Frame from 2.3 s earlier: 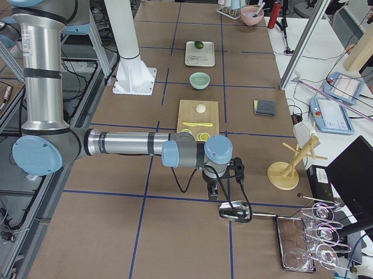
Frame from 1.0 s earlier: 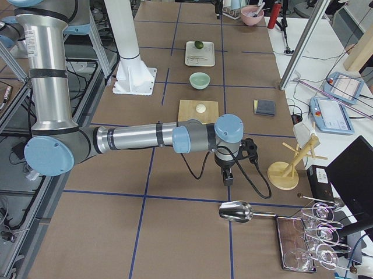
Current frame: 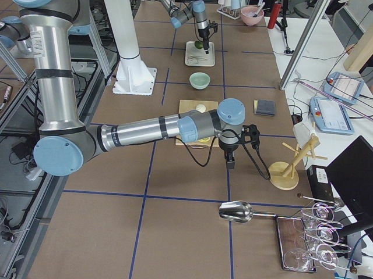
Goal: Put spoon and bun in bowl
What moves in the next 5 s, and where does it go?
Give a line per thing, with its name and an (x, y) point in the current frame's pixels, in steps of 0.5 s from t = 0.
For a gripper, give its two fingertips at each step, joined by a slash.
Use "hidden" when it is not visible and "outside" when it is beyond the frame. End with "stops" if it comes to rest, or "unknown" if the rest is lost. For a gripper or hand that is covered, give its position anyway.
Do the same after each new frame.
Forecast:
robot's left gripper: (208, 48)/(207, 54) (205, 53)/(205, 58) (204, 55)/(203, 60) (203, 56)/(203, 60) (202, 56)/(202, 60) (201, 58)/(201, 60) (200, 56)/(200, 57) (202, 51)/(202, 52) (205, 53)/(205, 53) (206, 55)/(207, 56) (206, 57)/(207, 58)
robot's right gripper: (226, 147)/(229, 166) (226, 136)/(228, 154) (226, 130)/(227, 148) (226, 128)/(227, 145) (223, 117)/(223, 133) (223, 106)/(222, 122) (221, 95)/(220, 109) (212, 88)/(211, 100) (207, 94)/(206, 105) (204, 100)/(203, 111) (202, 102)/(200, 112)

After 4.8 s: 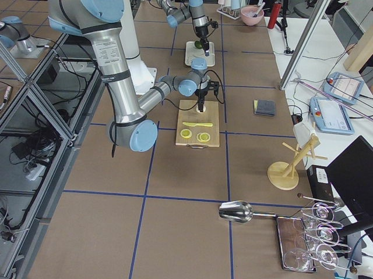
white spoon: (202, 55) hidden hidden hidden hidden hidden (206, 79) stops
round white bun: (200, 108) (201, 106) (202, 105) (203, 102) (205, 97) (206, 88) (205, 77) (203, 75) stops
robot's left gripper: (206, 56)/(207, 57) (207, 60)/(208, 61) (207, 68)/(208, 68) (208, 73)/(209, 73) (208, 73)/(210, 74) (209, 62)/(212, 64) (219, 47)/(220, 51) (229, 26)/(228, 32) (231, 9)/(228, 17) outside/(225, 6) outside/(224, 3)
robot's right gripper: (203, 101)/(202, 111) (201, 105)/(200, 111) (201, 105)/(201, 107) (204, 101)/(203, 103) (204, 99)/(204, 100) (206, 88)/(206, 89) (202, 75)/(202, 76) (201, 73)/(201, 74) (202, 72)/(202, 74) (201, 65)/(202, 75) (201, 64)/(202, 75)

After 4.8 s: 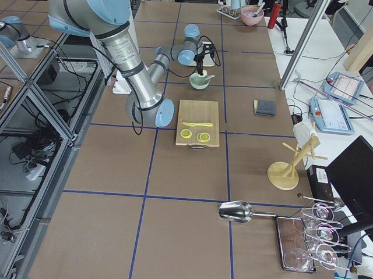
round white bun: (202, 73) (200, 76) (198, 78) stops
robot's left gripper: outside/(224, 5) outside outside outside outside stops
robot's right gripper: (201, 64)/(202, 75) (201, 64)/(202, 75) (204, 65)/(204, 75) (210, 71)/(211, 82) (221, 91)/(224, 103) (222, 123)/(227, 138) (220, 159)/(226, 178) (214, 178)/(217, 200) (213, 181)/(216, 203) (211, 182)/(214, 204) (211, 182)/(213, 204)

